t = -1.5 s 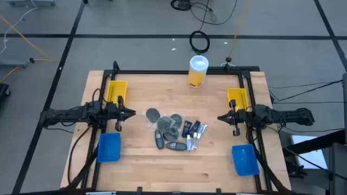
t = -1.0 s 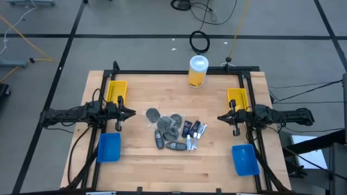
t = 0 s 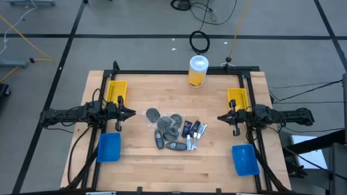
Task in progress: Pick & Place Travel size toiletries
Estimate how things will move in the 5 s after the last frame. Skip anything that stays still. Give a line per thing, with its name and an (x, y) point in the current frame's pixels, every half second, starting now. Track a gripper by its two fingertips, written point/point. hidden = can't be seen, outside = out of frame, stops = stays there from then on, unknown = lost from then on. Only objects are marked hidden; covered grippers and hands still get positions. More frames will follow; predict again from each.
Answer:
dark gray lotion bottle: (159, 139) (159, 139) (159, 139) (159, 139) (159, 139) (159, 139) (159, 139) (159, 139) (158, 138) (158, 138) (142, 144)
robot's left gripper: (136, 112)/(136, 113) (136, 112)/(136, 113) (134, 109)/(134, 111) (131, 112)/(130, 114) (153, 121)/(152, 123) (165, 140)/(165, 144) (160, 134)/(167, 143) (150, 136)/(159, 143) (147, 133)/(155, 143) (145, 134)/(151, 140) (130, 138)/(135, 144)
robot's right gripper: (217, 120)/(217, 119) (217, 119)/(217, 119) (216, 122)/(216, 122) (214, 118)/(214, 118) (211, 118)/(211, 118) stops

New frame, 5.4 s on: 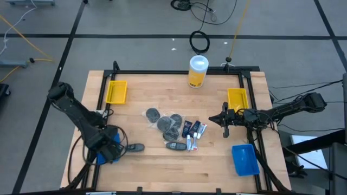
robot's left gripper: (105, 142)/(111, 145) (136, 138)/(139, 144) (142, 137)/(144, 148) (137, 142)/(140, 153) (137, 146)/(139, 152) (127, 145)/(130, 152) (107, 144)/(113, 149) (107, 145)/(115, 146) (105, 144)/(114, 147) (113, 141)/(122, 146) (141, 125)/(146, 135)

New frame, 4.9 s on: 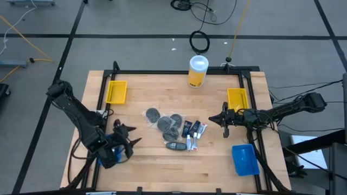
white toothpaste tube: (202, 130) (202, 130) (202, 130) (202, 130) (199, 131) (205, 123) (223, 102) hidden hidden hidden (237, 102)
robot's left gripper: (138, 128)/(143, 138) (157, 121)/(162, 130) (174, 126)/(177, 135) stops
robot's right gripper: (210, 119)/(210, 119) (211, 131)/(211, 131) (204, 139)/(204, 138) (201, 137)/(199, 129) (199, 134)/(198, 128) (203, 126)/(203, 124) (224, 102)/(225, 101) (233, 95)/(234, 95) (233, 98)/(235, 97) (229, 95)/(234, 93) (211, 105)/(213, 101)

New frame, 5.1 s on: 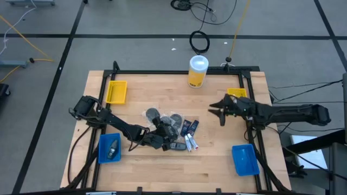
white toothpaste tube with red end: (193, 142) (193, 142) (193, 142) (193, 142) (193, 141) (192, 140) (204, 144) (224, 149) (242, 152) (243, 153) hidden
robot's left gripper: (172, 125)/(176, 134) (172, 125)/(176, 134) (172, 125)/(176, 134) (172, 125)/(176, 134) (172, 125)/(176, 134) (172, 125)/(176, 134) (172, 125)/(176, 134) (172, 123)/(176, 132) (176, 118)/(179, 127) stops
robot's right gripper: (208, 109)/(209, 105) (214, 134)/(212, 129) (203, 140)/(201, 130) (193, 147)/(192, 139) (194, 145)/(195, 138) (195, 143)/(195, 138) (201, 142)/(201, 142) (231, 153)/(231, 152) (249, 155)/(249, 155) (245, 154)/(246, 153) (235, 158)/(234, 153)

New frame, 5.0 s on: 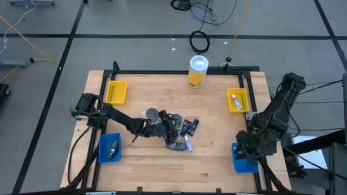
gray disc in clear wrapper: (164, 124) (165, 123) (165, 122) (165, 121) (161, 122) (157, 123) (154, 124) (155, 125) (157, 126) (159, 125) (142, 104)
robot's left gripper: (178, 119)/(181, 129) (170, 127)/(171, 137) (162, 126)/(164, 135) (163, 123)/(164, 129) (163, 124)/(164, 124) (156, 114)/(156, 114) (152, 115)/(152, 115) (145, 116)/(150, 121) (150, 123)/(153, 127) (155, 124)/(155, 124) (139, 104)/(139, 104)
robot's right gripper: (235, 158)/(234, 153) (207, 141)/(207, 135) (203, 132)/(204, 127) stops

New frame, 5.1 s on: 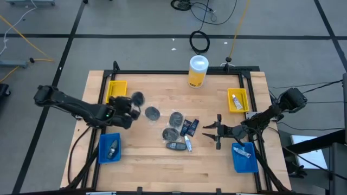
gray disc in clear wrapper: (138, 99) (123, 92) (118, 87) hidden hidden hidden hidden hidden hidden hidden (118, 92)
robot's left gripper: (134, 100)/(134, 100) (118, 93)/(118, 93) (115, 86)/(115, 86) (114, 86)/(114, 86) (115, 86)/(115, 86) (114, 85)/(114, 85) (116, 88)/(116, 88) (116, 89)/(117, 89) (110, 86)/(116, 89) (130, 87)/(136, 91) (163, 111)/(165, 117)

